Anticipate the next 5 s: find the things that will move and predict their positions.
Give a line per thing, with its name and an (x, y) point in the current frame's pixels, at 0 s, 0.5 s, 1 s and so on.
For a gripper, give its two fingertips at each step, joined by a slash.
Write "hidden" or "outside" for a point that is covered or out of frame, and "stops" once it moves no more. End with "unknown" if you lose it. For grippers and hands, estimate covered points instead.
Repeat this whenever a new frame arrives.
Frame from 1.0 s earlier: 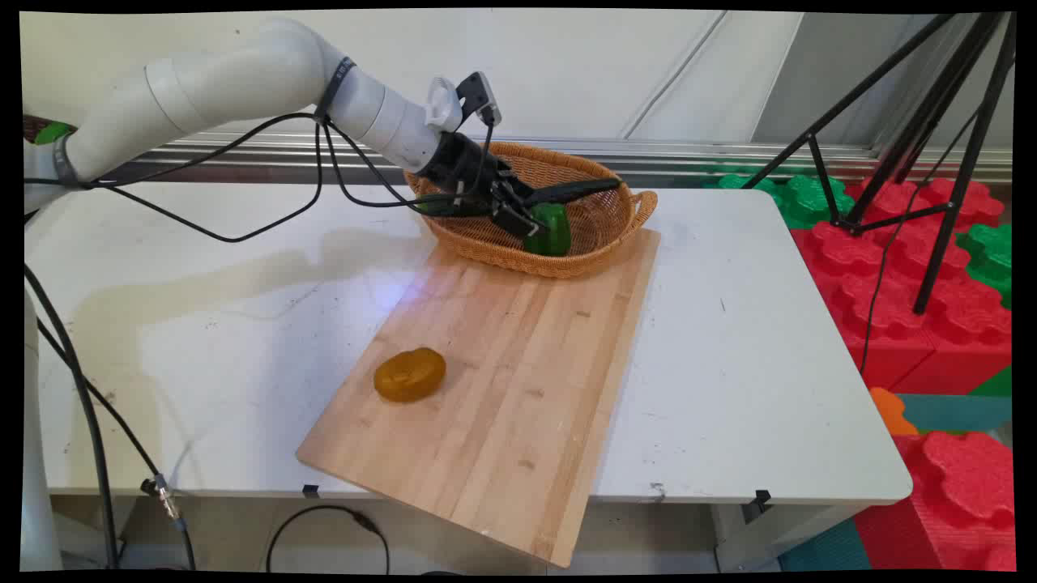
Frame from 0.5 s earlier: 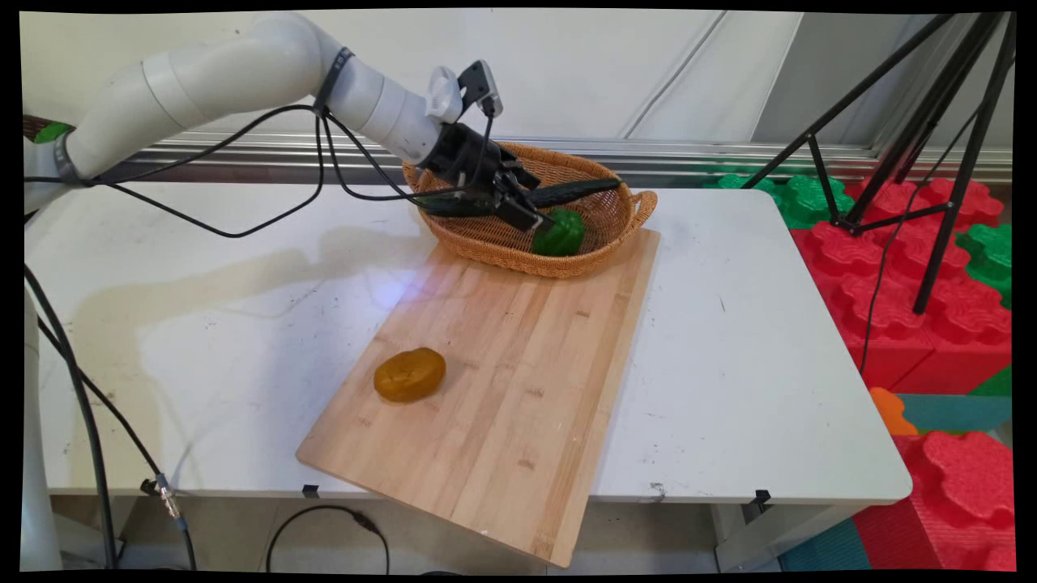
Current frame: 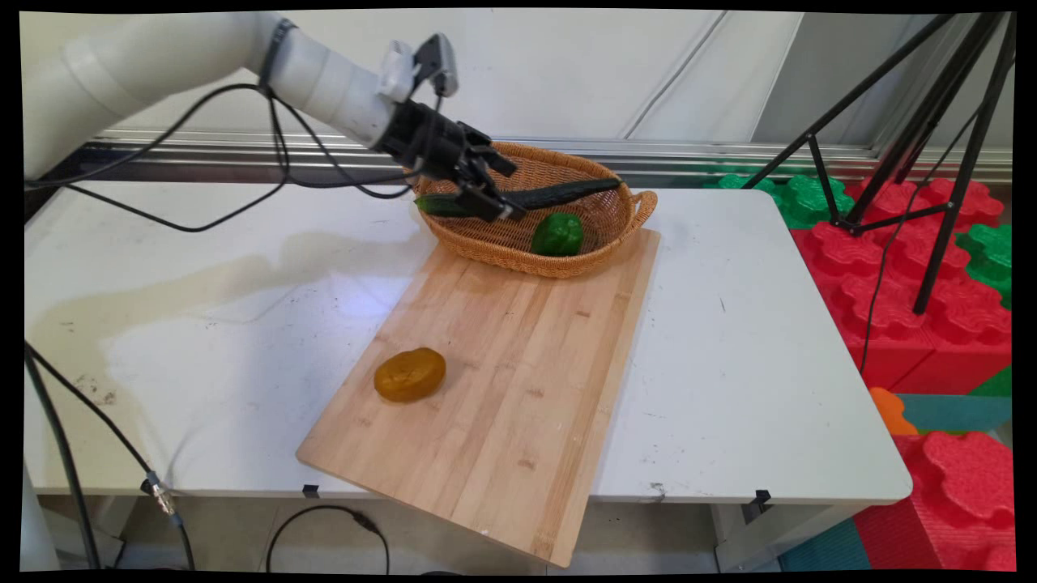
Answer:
black two-finger gripper: (520, 215)/(514, 170) (471, 215)/(472, 166) (427, 221)/(433, 168) (393, 220)/(401, 166) (380, 235)/(391, 178) (370, 285)/(386, 224) (373, 338)/(387, 279) (383, 378)/(396, 318) (399, 398)/(410, 341) (417, 399)/(414, 353) (421, 392)/(414, 350)

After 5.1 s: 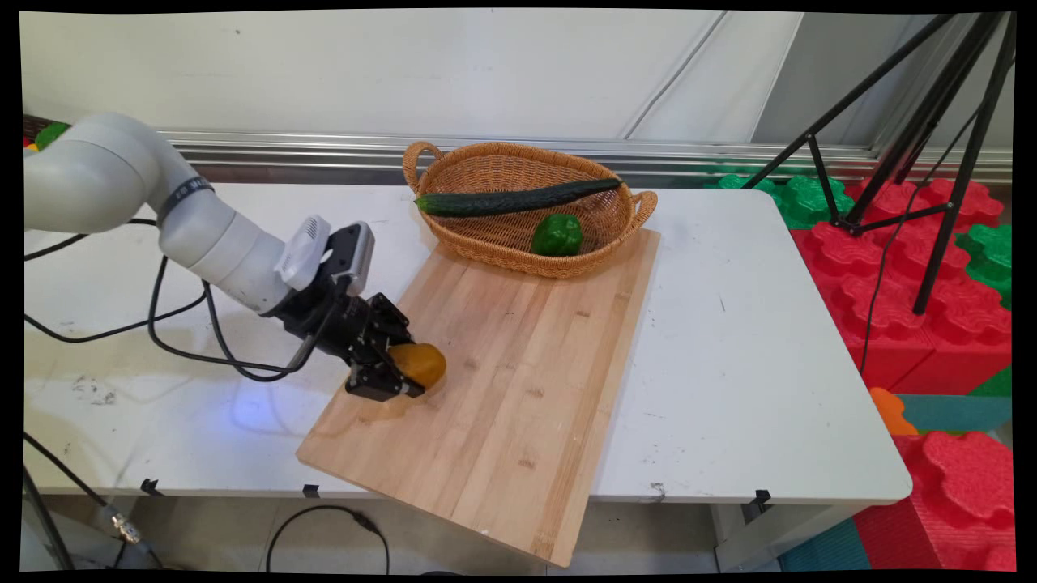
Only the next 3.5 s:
brown potato: (412, 368) (404, 344) (391, 293) (391, 224) (400, 152) (419, 122) (445, 134) (462, 151)
black two-finger gripper: (421, 390)/(413, 348) (413, 369)/(405, 325) (401, 321)/(393, 275) (403, 250)/(391, 207) (416, 172)/(398, 139) (436, 137)/(417, 111) (462, 150)/(443, 125) (478, 165)/(460, 142)

